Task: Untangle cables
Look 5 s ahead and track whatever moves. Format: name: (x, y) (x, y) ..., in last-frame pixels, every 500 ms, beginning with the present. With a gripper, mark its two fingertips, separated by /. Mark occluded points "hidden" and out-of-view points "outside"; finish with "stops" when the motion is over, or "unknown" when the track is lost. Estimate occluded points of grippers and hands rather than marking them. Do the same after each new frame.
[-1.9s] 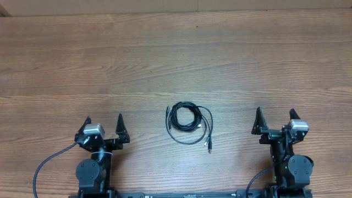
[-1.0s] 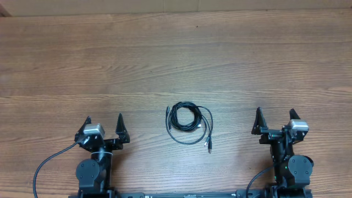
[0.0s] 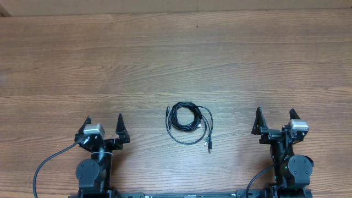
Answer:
robot's left gripper: (92, 118)/(120, 114) (95, 117)/(124, 115) (92, 120)/(123, 120) (105, 100)/(134, 101) (137, 88)/(163, 99) (150, 100)/(167, 105) (158, 102)/(175, 102) (162, 102)/(178, 102) (165, 101)/(180, 100) (168, 108)/(183, 108) (169, 110)/(183, 111)

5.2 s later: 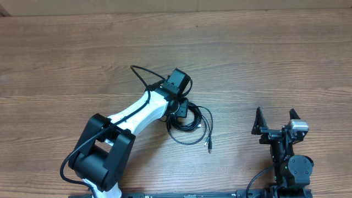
black cable bundle: (188, 120) (188, 120) (188, 120) (188, 120) (189, 119) (188, 118) (184, 103) (175, 96) (169, 91) (168, 89) (168, 88)
robot's left gripper: (169, 109)/(183, 110) (170, 107)/(184, 109) (172, 107)/(181, 108) (173, 108)/(180, 109) (175, 109)/(176, 109) (173, 107)/(174, 107) (168, 93)/(168, 93) (165, 91)/(165, 91) (147, 84)/(148, 84) (148, 83)/(148, 83) (148, 80)/(148, 80)

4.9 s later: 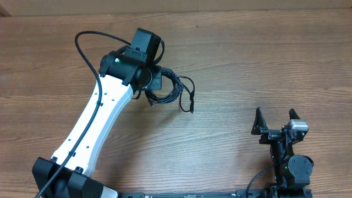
black cable bundle: (168, 88) (168, 87) (168, 85) (168, 83) (168, 82) (168, 80) (169, 78) (167, 75) (166, 77) (169, 78) (173, 80)
robot's left gripper: (148, 81)/(148, 81) (148, 80)/(148, 80) (146, 78)/(147, 78) (145, 79)/(145, 79) (145, 78)/(145, 78) (149, 76)/(149, 76) (149, 75)/(149, 75) (144, 74)/(144, 74) (143, 77)/(143, 77) (147, 78)/(147, 78) (154, 80)/(154, 80)
robot's right gripper: (259, 109)/(289, 109) (259, 109)/(289, 109) (246, 113)/(270, 108) (243, 106)/(262, 103) (226, 76)/(239, 76) (210, 77)/(216, 85) (193, 84)/(199, 94) (201, 84)/(207, 92) (183, 88)/(190, 97) (182, 82)/(186, 90) (176, 82)/(178, 87)

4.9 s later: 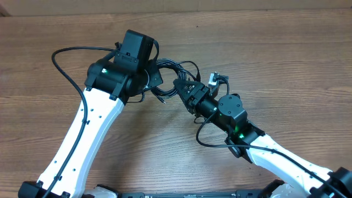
black cable bundle: (172, 79) (178, 84) (180, 82) (178, 82) (178, 77) (181, 67) (189, 72) (194, 73) (182, 71) (184, 78) (190, 77)
robot's left gripper: (151, 79)/(151, 79) (158, 82)/(158, 82) (165, 77)/(166, 77) (166, 70)/(166, 70) (169, 53)/(169, 52) (171, 40)/(171, 40) (175, 49)/(175, 48) (183, 52)/(183, 52) (172, 50)/(172, 50) (175, 57)/(175, 57) (181, 53)/(181, 53)
robot's right gripper: (176, 82)/(178, 88) (178, 86)/(179, 86) (182, 84)/(183, 85) (177, 92)/(180, 93) (181, 105)/(184, 105) (184, 114)/(192, 115) (182, 95)/(185, 107) (184, 87)/(183, 104) (187, 88)/(188, 111) (185, 86)/(182, 110) (184, 88)/(182, 105)

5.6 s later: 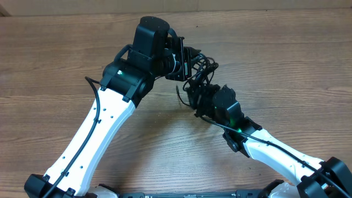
black cable bundle: (198, 75) (180, 68) (188, 65) (196, 75) (188, 85) (186, 84) (178, 85) (140, 93) (158, 84) (162, 88) (151, 95)
robot's left gripper: (198, 52)/(198, 52) (151, 19)/(151, 19) (142, 45)/(142, 45) (172, 78)/(172, 78) (142, 95)/(142, 95) (137, 91)/(137, 91) (136, 91)/(136, 91) (115, 88)/(115, 88) (147, 72)/(147, 72) (148, 75)/(159, 73) (141, 82)/(164, 76)
robot's right gripper: (189, 83)/(188, 87) (195, 93)/(195, 93) (213, 77)/(213, 77) (212, 75)/(212, 75) (220, 80)/(221, 80) (221, 81)/(221, 81) (221, 84)/(221, 84) (223, 98)/(223, 98) (230, 90)/(233, 91) (226, 90)/(232, 93) (224, 91)/(232, 94)

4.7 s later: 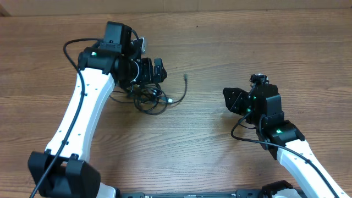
black cable bundle: (150, 97) (151, 93) (151, 93) (159, 86) (167, 78) (184, 74) (193, 81) (190, 85) (191, 90) (195, 100) (195, 100)
robot's left gripper: (140, 80)/(165, 75) (141, 84)/(160, 76) (153, 87)/(165, 79) (159, 87)/(163, 84) (171, 80)/(171, 80) (188, 60)/(188, 60) (191, 60)/(191, 60) (190, 54)/(191, 54) (188, 49)/(189, 49) (145, 60)/(162, 55) (130, 59)/(156, 51)
robot's right gripper: (225, 91)/(232, 93) (224, 90)/(233, 94) (224, 94)/(233, 97) (224, 94)/(233, 98) (225, 94)/(233, 98) (215, 92)/(224, 95) (211, 88)/(220, 91) (209, 86)/(220, 95) (202, 77)/(212, 85) (195, 78)/(210, 85) (197, 69)/(214, 74)

